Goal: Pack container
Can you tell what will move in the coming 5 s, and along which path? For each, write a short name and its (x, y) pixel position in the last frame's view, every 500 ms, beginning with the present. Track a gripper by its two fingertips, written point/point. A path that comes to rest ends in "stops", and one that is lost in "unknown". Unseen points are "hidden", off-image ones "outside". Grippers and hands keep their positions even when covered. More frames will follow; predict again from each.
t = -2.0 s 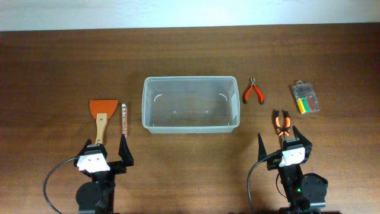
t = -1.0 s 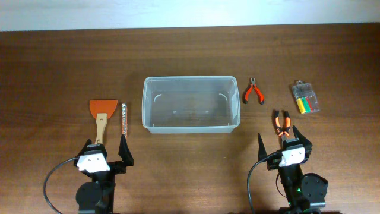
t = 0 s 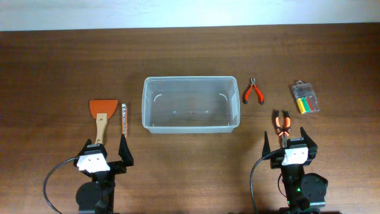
robot's right gripper: (267, 132)/(299, 129) (268, 131)/(300, 130) (277, 105)/(311, 105) (276, 72)/(308, 72) (287, 71)/(313, 72) (280, 90)/(301, 91) (277, 107)/(289, 107) (271, 124)/(284, 125) (270, 130)/(282, 130) (273, 130)/(281, 130) (274, 129)/(280, 130)

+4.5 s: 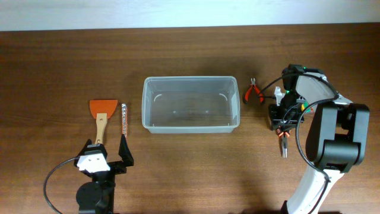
orange and black long-nose pliers: (283, 131) (283, 131) (283, 131) (283, 131) (282, 127) (279, 107) (275, 88) (259, 85) (234, 95) (212, 107) (200, 114)
robot's right gripper: (273, 130)/(281, 130) (274, 129)/(280, 130) (271, 124)/(281, 124) (273, 123)/(280, 122) (275, 124)/(277, 124) (277, 118)/(278, 118) (283, 73)/(284, 73) (222, 78)/(222, 78) (203, 86)/(203, 86) (196, 106)/(196, 106) (188, 115)/(189, 112)

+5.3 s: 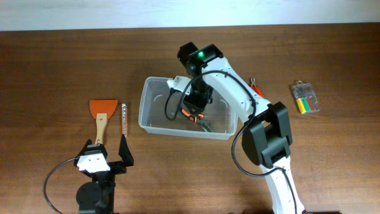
small red-handled cutters: (254, 92) (254, 92) (254, 92) (254, 92) (254, 92) (254, 92) (253, 93) (252, 94) (253, 89) (259, 53) (228, 67)
robot's right gripper: (193, 113)/(196, 106) (205, 96)/(211, 90) (248, 61)/(261, 58) (266, 71)/(275, 70) (260, 99)/(269, 98) (259, 100)/(268, 98) (250, 95)/(260, 93) (253, 94)/(255, 94) (262, 91)/(263, 91) (264, 52)/(264, 52) (227, 68)/(228, 68)

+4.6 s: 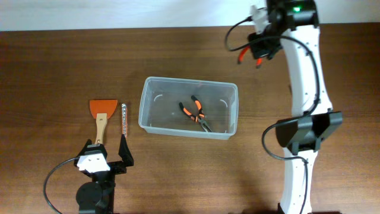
small red-handled cutters: (252, 54) (221, 70) (218, 87) (218, 98) (218, 110) (217, 114) stops
robot's right gripper: (255, 52)/(256, 52) (227, 68)/(228, 68) (224, 85)/(224, 85) (214, 102)/(214, 102) (212, 112)/(215, 110) (214, 110)/(217, 109) (243, 58)/(258, 54) (317, 67)/(337, 68) (306, 96)/(329, 96) (300, 94)/(324, 91) (299, 97)/(323, 93)

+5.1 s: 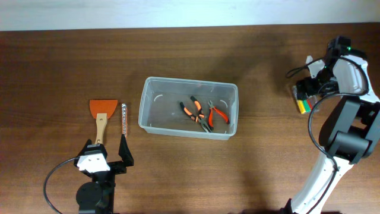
clear case of colourful screwdrivers: (305, 97) (305, 97) (304, 98) (303, 94) (297, 71) (275, 61) (229, 72) (208, 90) (205, 111) (205, 115) (206, 116)
robot's right gripper: (298, 99)/(321, 95) (292, 105)/(315, 101) (293, 105)/(313, 102) (296, 105)/(311, 103) (305, 78)/(322, 76) (250, 61)/(265, 53) (207, 84)/(220, 74) (208, 97)/(221, 89) (198, 121)/(210, 112) (201, 125)/(214, 116) (200, 127)/(216, 116)

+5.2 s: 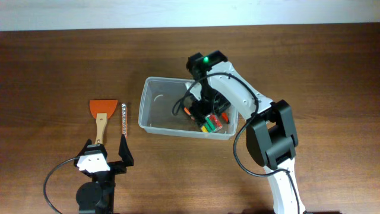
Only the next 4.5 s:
robot's left gripper: (91, 140)/(122, 135) (91, 140)/(122, 135) (91, 140)/(122, 135) (91, 140)/(122, 135) (84, 140)/(115, 133) (71, 121)/(108, 116) (92, 86)/(123, 90) (100, 93)/(129, 97) (94, 109)/(122, 105) (101, 110)/(127, 105)
robot's right gripper: (201, 125)/(217, 115) (208, 75)/(231, 65) (313, 54)/(344, 62) (335, 58)/(367, 70) stops

